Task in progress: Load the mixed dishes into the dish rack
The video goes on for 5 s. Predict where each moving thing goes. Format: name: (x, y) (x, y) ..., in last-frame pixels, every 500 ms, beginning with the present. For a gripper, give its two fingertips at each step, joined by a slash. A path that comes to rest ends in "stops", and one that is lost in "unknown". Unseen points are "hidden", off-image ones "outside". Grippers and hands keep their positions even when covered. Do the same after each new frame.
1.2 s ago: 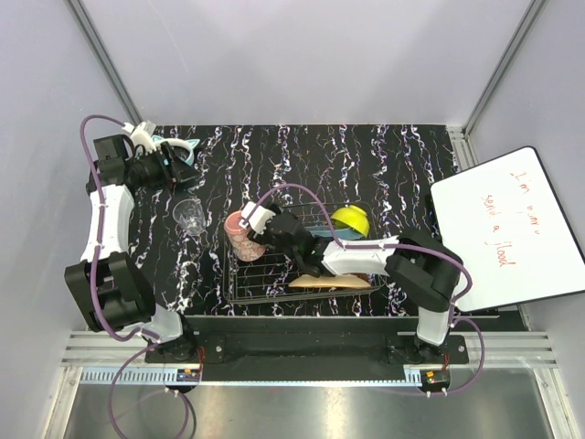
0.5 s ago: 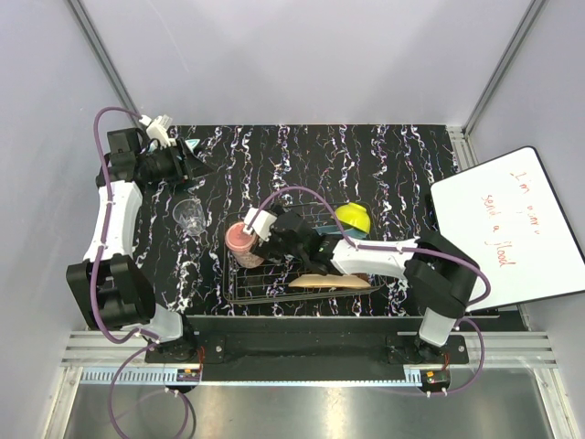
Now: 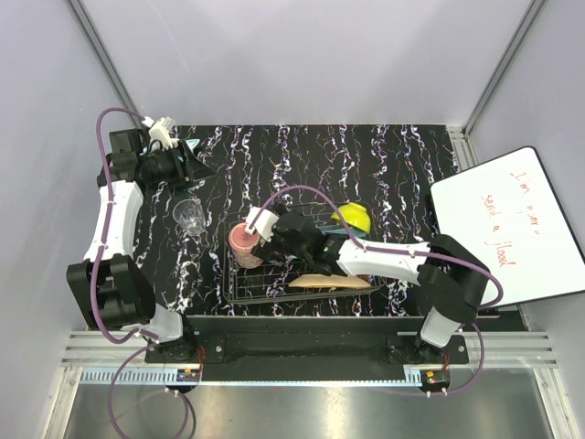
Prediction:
clear drinking glass: (189, 217) (189, 217) (189, 217) (189, 217) (189, 217) (188, 212) (182, 150) (225, 157) (241, 149) (255, 149) (258, 147)
robot's left gripper: (205, 176)/(214, 173) (205, 172)/(214, 170) (232, 195)/(241, 202) (189, 200)/(200, 204) (194, 211)/(204, 215) (202, 219)/(203, 219) (191, 158)/(192, 158) (223, 157)/(223, 157) (236, 150)/(236, 151) (252, 149)/(252, 149) (258, 146)/(258, 146)
robot's right gripper: (266, 248)/(281, 220) (270, 249)/(285, 219) (272, 216)/(296, 188) (321, 197)/(354, 181) (327, 201)/(361, 187) (327, 197)/(361, 183) (299, 187)/(328, 172) (297, 138)/(298, 141) (287, 140)/(282, 149) (274, 144)/(270, 154) (264, 146)/(261, 156)

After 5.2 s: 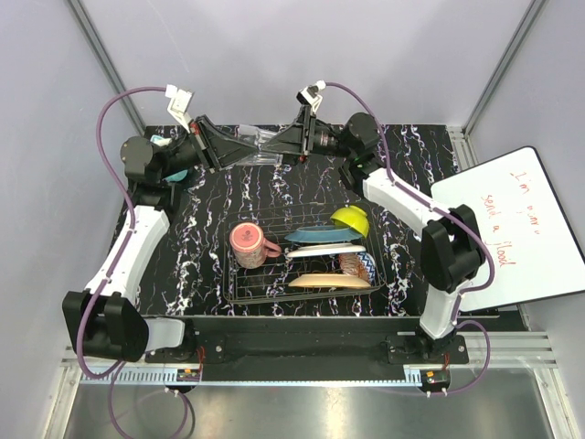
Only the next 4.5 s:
clear drinking glass: (260, 146) (268, 170) (279, 224) (278, 260) (270, 268) (264, 274) stops
robot's left gripper: (258, 147)/(258, 147) (230, 150)/(238, 160) (188, 169)/(202, 174) (192, 184)/(207, 190) (195, 191)/(209, 198) (197, 197)/(212, 205) (198, 199)/(212, 206) (197, 199)/(212, 206) (183, 199)/(204, 202) (176, 201)/(199, 200)
robot's right gripper: (262, 149)/(260, 156) (265, 153)/(273, 157) (271, 246)/(289, 230) (276, 267)/(293, 248) (270, 283)/(285, 262) (266, 287)/(280, 268) (263, 286)/(277, 265) (259, 282)/(276, 256) (338, 170)/(378, 156) (368, 192)/(408, 189)

